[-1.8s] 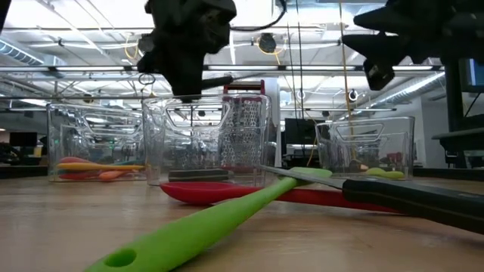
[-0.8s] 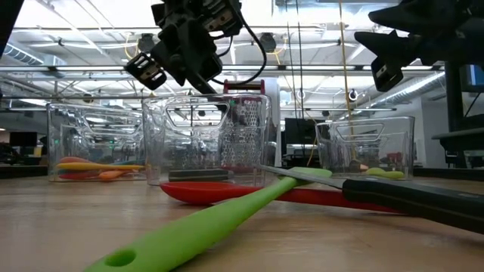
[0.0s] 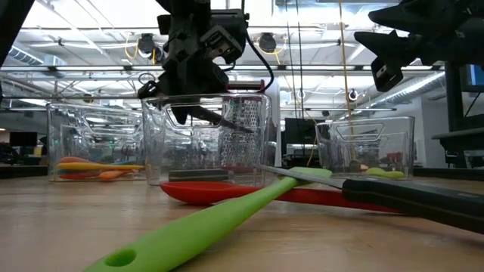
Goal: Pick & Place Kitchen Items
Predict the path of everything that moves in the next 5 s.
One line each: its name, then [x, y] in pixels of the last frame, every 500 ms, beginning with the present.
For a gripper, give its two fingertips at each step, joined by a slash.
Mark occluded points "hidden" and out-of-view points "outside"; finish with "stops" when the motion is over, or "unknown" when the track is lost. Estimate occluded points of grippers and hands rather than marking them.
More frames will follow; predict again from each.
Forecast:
small black-handled knife: [216, 119] [220, 124] [221, 123] [223, 129] [198, 177] stops
robot's left gripper: [178, 118]/[183, 115] [183, 128]/[188, 125] [186, 132]/[193, 128] [187, 134]/[194, 130] [184, 136]/[197, 130] [195, 78]/[206, 65] [189, 10]/[190, 3] [185, 7]/[185, 6] [143, 5]/[142, 3] outside outside
robot's right gripper: [366, 15]/[354, 32] [365, 15]/[354, 32] [365, 15]/[354, 32] [365, 15]/[354, 32] [365, 15]/[354, 32] [366, 13]/[354, 30] outside/[370, 15] outside outside [313, 80]/[307, 75] [319, 123]/[309, 114]

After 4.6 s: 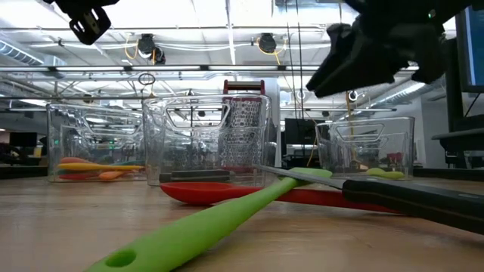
clear plastic bin: [366, 149] [366, 149] [366, 149] [366, 149] [366, 149] [366, 149] [372, 149] [400, 149] [431, 148] stops
robot's left gripper: outside outside outside outside outside outside outside [121, 1]/outside [121, 1]/outside [124, 3]/outside outside
robot's right gripper: [314, 91]/[308, 85] [317, 125]/[307, 117] [320, 151]/[308, 139] [314, 168]/[302, 154] [311, 167]/[299, 156] [310, 167]/[299, 158] [318, 190]/[305, 181] [317, 191]/[308, 185] [315, 189]/[309, 185] [312, 174]/[306, 170] [302, 152]/[302, 152]

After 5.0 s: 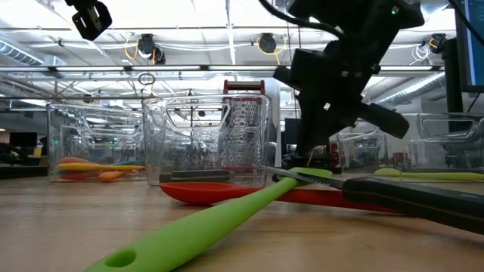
small black-handled knife: [195, 178] [195, 178] [195, 178] [191, 178] [184, 178] [178, 178] stops
clear plastic bin: [99, 142] [99, 142] [99, 142] [94, 142] [84, 143] [77, 143] stops
clear plastic bin: [206, 141] [206, 141] [206, 141] [201, 141] [192, 141] [185, 141] stops
robot's left gripper: outside outside outside outside [133, 2]/outside outside stops
robot's right gripper: [302, 152]/[302, 152] [316, 162]/[304, 154] [312, 169]/[296, 161] [332, 206]/[319, 200] [331, 199]/[329, 198] [327, 177]/[327, 176] [323, 168]/[312, 161] [312, 182]/[297, 172] [323, 196]/[315, 193] [322, 192]/[316, 190] [322, 185]/[316, 183]

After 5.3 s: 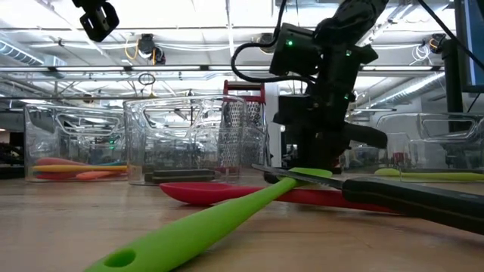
small black-handled knife: [290, 178] [303, 178] [307, 149] [295, 116] [269, 81] [244, 45] [238, 43] [233, 44] [229, 44] [229, 57] [220, 85]
robot's left gripper: outside outside outside [188, 14]/outside [219, 28]/outside [227, 29]/outside [216, 55]/[222, 24] [226, 63]/[231, 29] [228, 59]/[231, 36] [226, 70]/[227, 65] [216, 91]/[219, 87]
robot's right gripper: [324, 183]/[317, 181] [332, 178]/[325, 176] [328, 156]/[321, 154] [316, 115]/[309, 111] [276, 57]/[271, 51] [252, 47]/[248, 41] [242, 52]/[238, 45] [243, 53]/[239, 46] [240, 51]/[237, 44] [250, 49]/[247, 43] [294, 67]/[289, 61]

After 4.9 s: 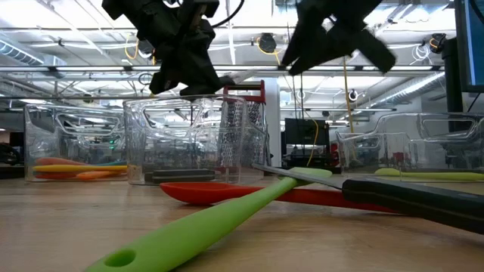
small black-handled knife: [221, 82] [213, 101] [206, 120] [203, 132] [198, 152] [189, 173] stops
clear plastic bin: [77, 143] [77, 143] [77, 143] [77, 143] [93, 137] [96, 144] stops
robot's left gripper: [217, 90]/[219, 86] [200, 106]/[203, 102] [205, 125]/[209, 122] [206, 133]/[209, 130] [208, 147]/[218, 138] [207, 107]/[218, 93] [162, 77]/[172, 60] [123, 53]/[127, 38] [112, 38]/[113, 21] [112, 74]/[110, 60] [112, 71]/[106, 56]
robot's right gripper: [288, 71]/[283, 63] [329, 4]/[329, 3] outside outside outside outside outside outside outside outside [482, 50]/[446, 93]

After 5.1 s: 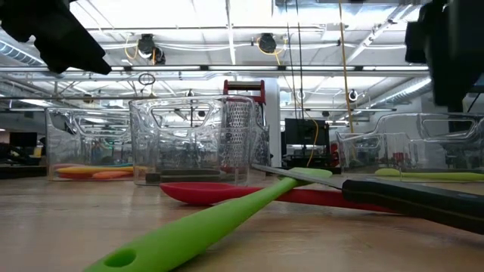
green silicone spatula: [208, 225] [208, 225] [208, 225] [208, 225] [208, 225] [209, 225] [209, 224] [221, 225] [228, 224] [314, 225] [263, 211]
robot's left gripper: [112, 71]/[106, 57] [112, 71]/[105, 58] [111, 72]/[104, 58] [106, 70]/[97, 55] [106, 70]/[97, 55] [98, 67]/[86, 50] stops
robot's right gripper: [467, 62]/[447, 101] [463, 78]/[467, 120] outside outside outside outside outside outside outside outside [474, 247]/[477, 246]

